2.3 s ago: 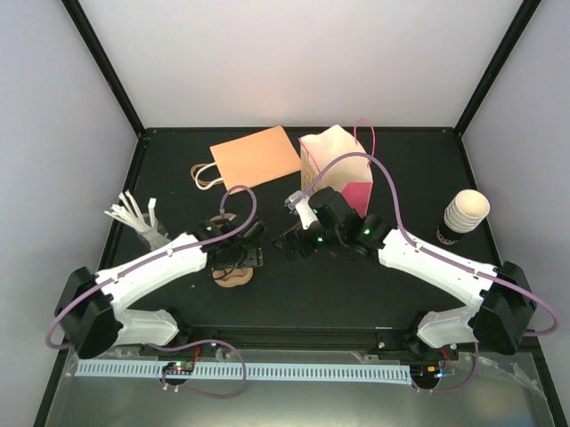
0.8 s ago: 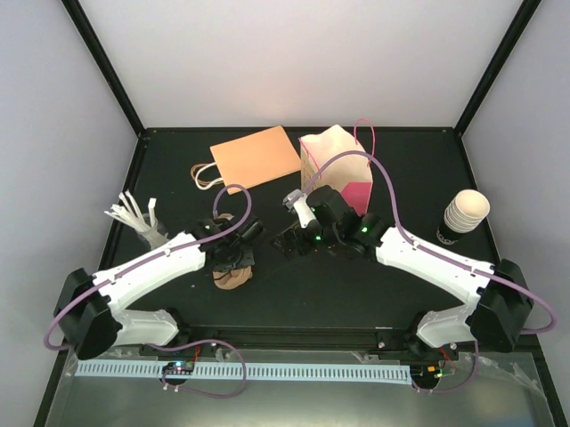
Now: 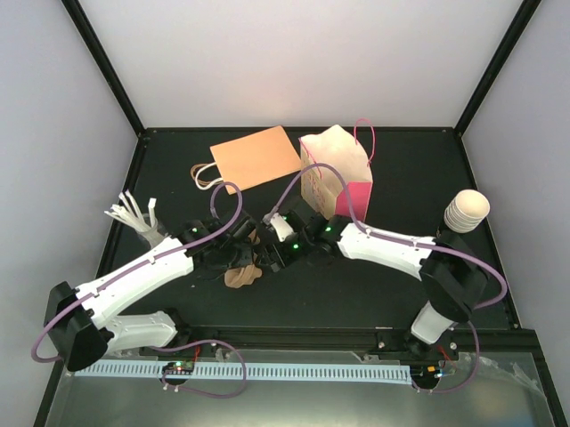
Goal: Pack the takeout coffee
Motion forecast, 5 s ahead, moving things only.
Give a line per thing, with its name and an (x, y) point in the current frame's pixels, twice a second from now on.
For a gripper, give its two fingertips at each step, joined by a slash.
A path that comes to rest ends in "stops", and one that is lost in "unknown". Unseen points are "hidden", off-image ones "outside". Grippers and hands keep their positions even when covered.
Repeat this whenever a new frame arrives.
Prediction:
brown pulp cup carrier: (243, 252) (246, 249) (249, 245) (251, 236) (284, 249) (297, 267) stops
brown pulp cup carrier: (241, 254) (247, 253) (253, 253) (255, 252) (255, 252) (255, 252) (255, 252) (254, 251) (232, 248) (184, 245) (181, 246)
left gripper: (244, 253)/(244, 260) (247, 247)/(247, 255) (250, 242)/(250, 249) (251, 236)/(251, 243) (286, 250)/(285, 257) (305, 260)/(303, 270) (285, 257)/(283, 269) (261, 253)/(261, 264) (236, 252)/(236, 259) (197, 245)/(198, 253) (231, 234)/(232, 252)
right gripper: (255, 253)/(265, 268) (256, 252)/(265, 267) (258, 252)/(266, 265) (271, 242)/(284, 259) (303, 235)/(312, 251) (320, 243)/(329, 259) (318, 249)/(328, 265) (313, 252)/(325, 268) (312, 252)/(324, 269) stops

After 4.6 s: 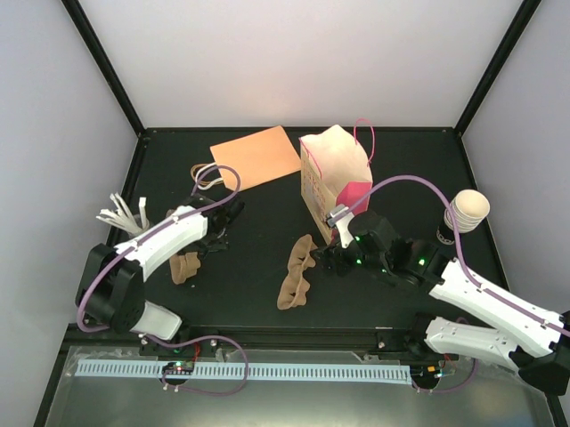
brown pulp cup carrier: (297, 271) (297, 271) (304, 275) (311, 278) stops
left gripper: (194, 242)/(196, 252) (245, 231)/(245, 253) (281, 255)/(277, 271) (317, 279)/(310, 289) (291, 263)/(287, 271) (264, 246)/(264, 252) (261, 247)/(261, 254) (260, 248)/(260, 254) (257, 247)/(257, 253) stops
right gripper: (311, 253)/(323, 270) (310, 256)/(322, 272) (313, 258)/(324, 274) (316, 261)/(326, 275) (311, 273)/(323, 285) (307, 285)/(319, 296) (310, 287)/(327, 296) (312, 286)/(329, 293) (310, 285)/(329, 291) (308, 283)/(327, 287) (308, 277)/(319, 281)

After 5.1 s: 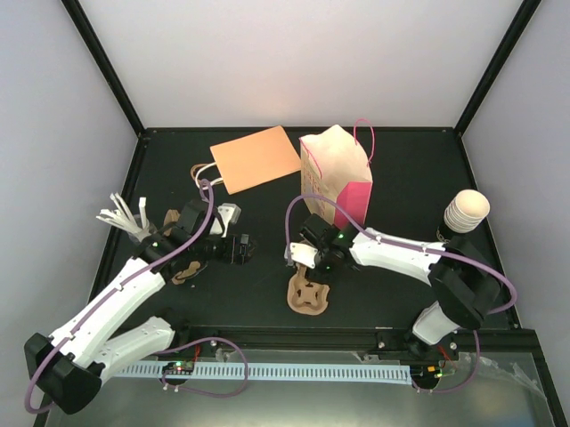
pink and cream paper bag: (336, 182) (336, 182) (336, 182) (336, 182) (336, 182) (336, 182) (324, 190) (302, 203) (281, 217) (261, 232) (241, 247)
brown pulp cup carrier: (309, 277) (305, 272) (295, 262) (290, 237) (325, 206) (371, 175) (384, 166) (370, 173) (343, 189) (307, 214) (270, 238)
left gripper: (256, 244)/(256, 250) (255, 244)/(255, 250) (252, 245)/(252, 251) (252, 243)/(252, 249) (274, 220)/(274, 226) (301, 191)/(301, 197) (308, 170)/(308, 175) (298, 155)/(298, 159) (282, 164)/(282, 169) (261, 195)/(261, 199) (240, 226)/(240, 230)
right gripper: (307, 275)/(316, 278) (305, 270)/(311, 274) (296, 260)/(299, 265) (293, 238)/(295, 243) (328, 211)/(333, 212) (374, 182)/(381, 180) (385, 174)/(394, 169) (371, 182)/(379, 175) (345, 192)/(352, 190) (310, 204)/(314, 211) (275, 217)/(276, 232)

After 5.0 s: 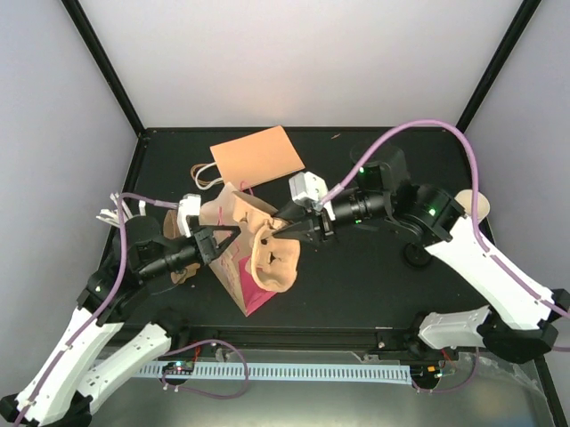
pink and cream paper bag: (240, 248) (230, 252) (229, 250) (225, 251) (225, 251) (225, 251) (227, 250) (234, 245) (244, 239) (262, 230) (277, 225)
brown pulp cup carrier: (267, 240) (242, 231) (255, 229) (270, 216) (282, 215) (291, 214) (295, 218) (298, 219) (303, 222) (315, 223) (319, 207)
left gripper: (239, 228)/(239, 232) (223, 244)/(222, 248) (221, 243)/(221, 247) (218, 241)/(218, 246) (207, 259)/(206, 265) (179, 289)/(179, 296) (202, 285)/(204, 291) (216, 275)/(218, 281) (227, 268)/(229, 274) (243, 256)/(245, 262) (252, 243)/(253, 249)
right gripper: (273, 218)/(273, 234) (244, 208)/(245, 222) (259, 208)/(258, 223) (275, 200)/(272, 214) (286, 204)/(283, 213) (295, 205)/(293, 213) (301, 211)/(298, 218) (304, 212)/(301, 219) (309, 215)/(306, 222) (321, 215)/(318, 222) (323, 203)/(320, 210)

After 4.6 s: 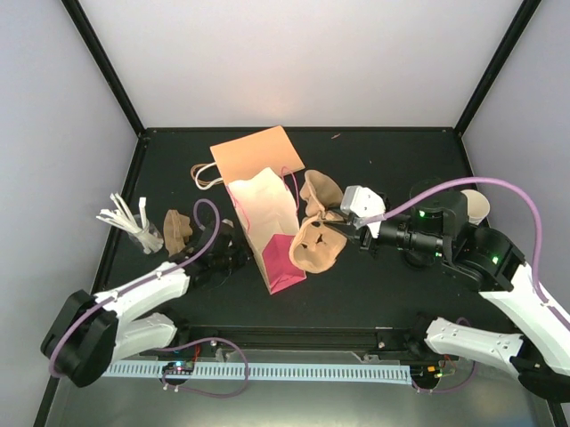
pink and cream paper bag: (268, 228) (280, 224) (292, 221) (302, 218) (302, 218) (301, 217) (306, 220) (315, 236) (317, 240) stops
brown pulp cup carrier: (319, 222) (319, 201) (319, 180) (318, 162) (315, 163) (312, 173) (309, 195) (314, 213) (315, 218) (317, 212) (318, 208)
left gripper: (248, 253)/(249, 259) (254, 239)/(255, 245) (259, 226)/(260, 232) (265, 215)/(266, 220) (276, 211)/(276, 216) (279, 206)/(279, 212) (271, 205)/(271, 212) (266, 205)/(266, 211) (268, 206)/(268, 211) (272, 203)/(272, 208) (277, 202)/(277, 206)
right gripper: (325, 214)/(322, 222) (323, 198)/(319, 206) (320, 182)/(316, 189) (318, 169)/(314, 175) (315, 169)/(312, 175) (312, 180)/(309, 186) (310, 201)/(308, 207) (315, 217)/(313, 223) (316, 221)/(314, 228) (317, 216)/(315, 222) (318, 213)/(316, 220)

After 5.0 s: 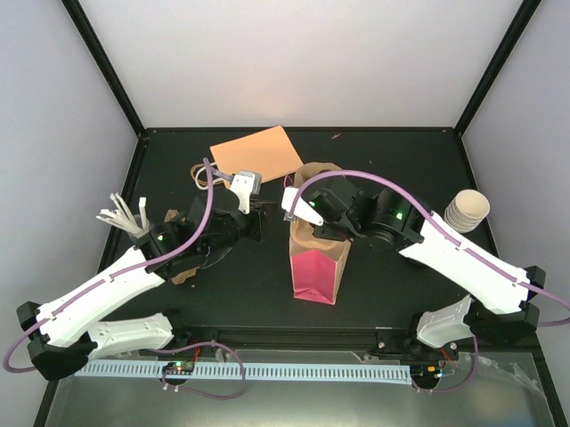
pink and cream paper bag: (319, 239) (326, 250) (329, 259) (327, 266) stops
brown pulp cup carrier: (318, 208) (326, 228) (329, 241) (326, 251) (321, 261) (326, 256) (326, 256) (324, 255) (324, 257) (323, 260) (323, 263)
left gripper: (278, 202)/(278, 206) (274, 197)/(274, 201) (271, 190)/(271, 195) (267, 183)/(267, 188) (267, 173)/(267, 178) (291, 182)/(291, 186) (262, 188)/(276, 198) (268, 216)/(281, 227) (285, 222)/(290, 229) stops
right gripper: (318, 213)/(316, 220) (326, 233)/(324, 239) (329, 244)/(328, 251) (328, 254)/(326, 260) (324, 263)/(322, 269) (328, 259)/(327, 265) (328, 260)/(326, 266) (326, 259)/(324, 265) (326, 260)/(324, 266) (325, 263)/(323, 269) (324, 265)/(323, 271)

